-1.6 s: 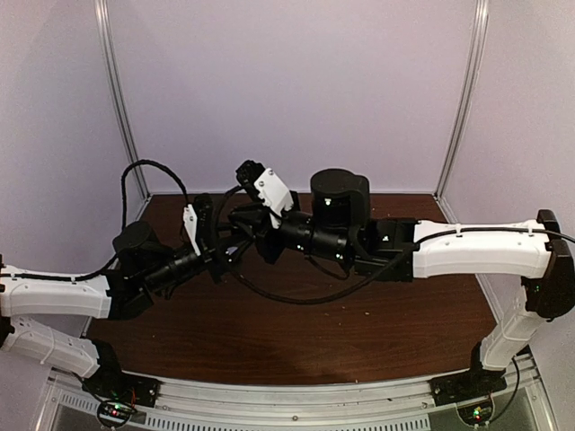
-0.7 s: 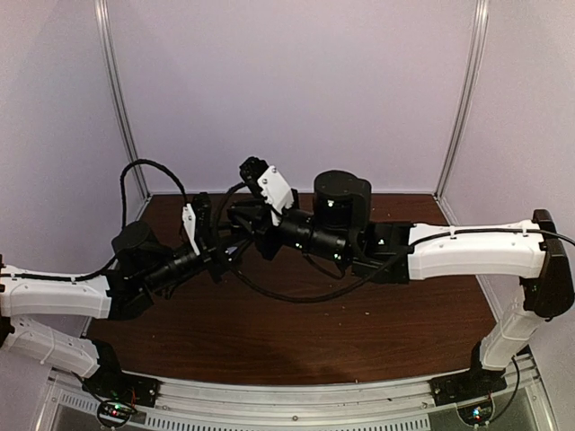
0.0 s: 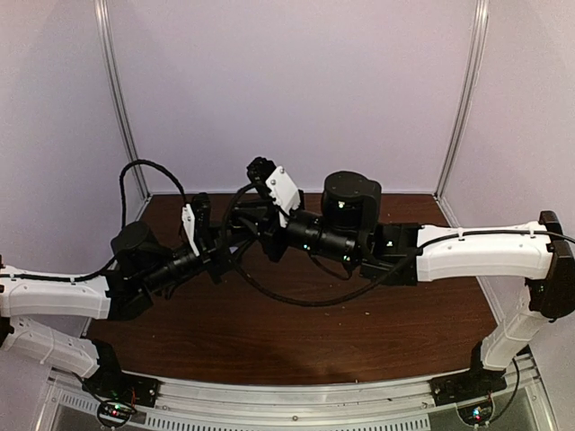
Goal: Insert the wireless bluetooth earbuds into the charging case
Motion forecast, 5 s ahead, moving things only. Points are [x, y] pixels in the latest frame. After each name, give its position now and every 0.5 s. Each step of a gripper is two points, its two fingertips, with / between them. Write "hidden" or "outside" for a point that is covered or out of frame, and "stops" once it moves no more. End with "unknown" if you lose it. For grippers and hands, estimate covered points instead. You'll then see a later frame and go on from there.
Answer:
right gripper: [233, 213]/[236, 208] [231, 216]/[235, 212] [230, 221]/[233, 216] [227, 222]/[230, 218] [230, 215]/[233, 210] [235, 210]/[239, 206] [234, 220]/[237, 216] [234, 222]/[237, 217] [244, 218]/[247, 214] [246, 223]/[249, 219] [242, 229]/[245, 224]

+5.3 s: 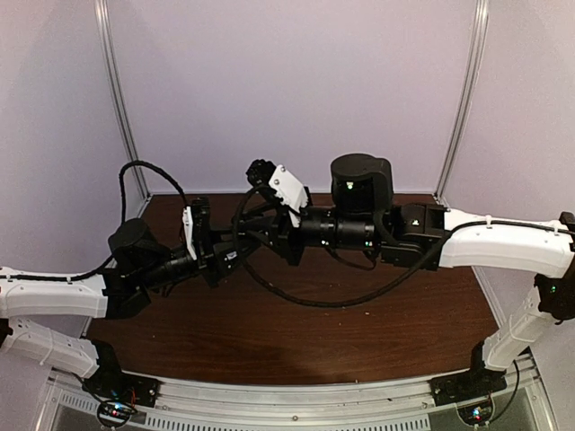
black earbud charging case: [248, 225] [248, 226] [250, 225] [251, 225] [252, 226] [253, 228] [260, 238] [269, 251] [273, 256] [275, 258] [277, 260]
left gripper: [255, 239]/[244, 227] [256, 239]/[245, 228] [257, 239]/[247, 227] [259, 238]/[248, 226] [261, 240]/[251, 228] [261, 241]/[251, 230] [268, 254]/[259, 240] [276, 268]/[270, 251] [279, 272]/[274, 255] [281, 273]/[276, 256] [283, 275]/[279, 258]
right gripper: [242, 229]/[244, 224] [246, 232]/[248, 227] [246, 234]/[249, 230] [241, 236]/[244, 232] [239, 235]/[242, 230] [244, 235]/[247, 230] [264, 239]/[268, 225] [272, 264]/[274, 235] [267, 279]/[268, 244] [266, 269]/[270, 239] [265, 264]/[270, 238]

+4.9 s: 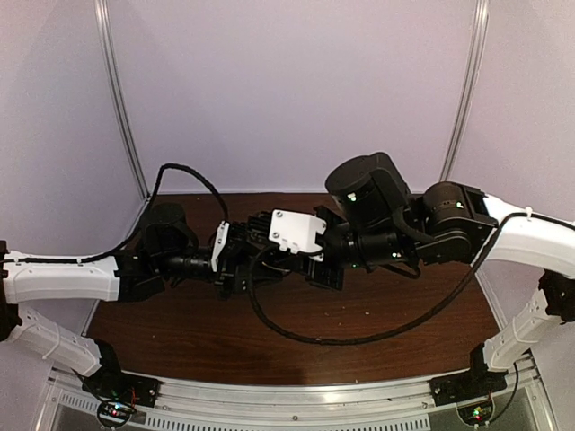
black earbud charging case: [277, 260] [278, 262] [277, 264] [275, 264] [271, 259] [267, 254] [261, 240] [253, 219] [255, 235] [267, 242] [272, 247]
left gripper: [283, 275]/[279, 258] [284, 277]/[279, 260] [283, 279]/[279, 262] [281, 279]/[277, 262] [278, 274]/[273, 256] [275, 269]/[269, 250] [271, 255]/[263, 237] [263, 230]/[254, 218] [264, 244]/[253, 234] [275, 253]/[265, 241] [280, 257]/[270, 246]
right gripper: [265, 264]/[270, 237] [263, 267]/[268, 244] [263, 275]/[267, 252] [262, 276]/[267, 252] [266, 275]/[273, 246] [270, 274]/[279, 239] [279, 271]/[292, 228] [298, 259]/[321, 210] [304, 258]/[329, 218] [293, 285]/[306, 245] [282, 279]/[293, 246]

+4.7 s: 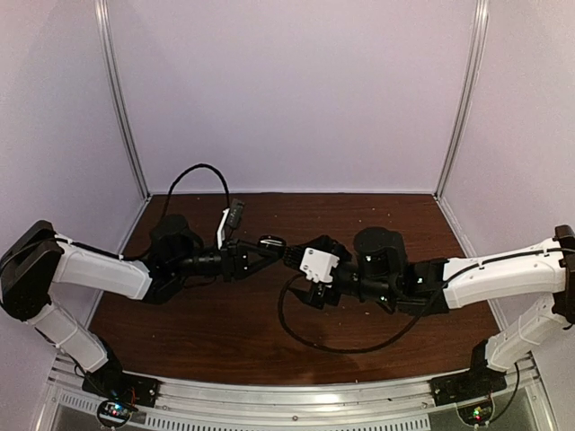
black earbud charging case: [271, 245] [273, 248] [274, 249] [275, 250] [274, 246] hidden hidden hidden [266, 261] stops
left gripper: [279, 256]/[270, 244] [280, 259]/[271, 247] [281, 260]/[272, 249] [282, 260]/[274, 249] [280, 258]/[272, 246] [239, 221]/[228, 216] [224, 214]/[213, 211] [222, 217]/[212, 214] [226, 216]/[215, 212] [232, 221]/[219, 213] [226, 239]/[214, 232]
right gripper: [288, 289]/[298, 251] [276, 270]/[288, 241] [271, 263]/[281, 239] [270, 261]/[280, 241] [269, 256]/[278, 239] [259, 264]/[268, 249] [253, 263]/[267, 254] [256, 264]/[271, 256] [271, 250]/[286, 242] [317, 218]/[331, 211] [363, 220]/[376, 214]

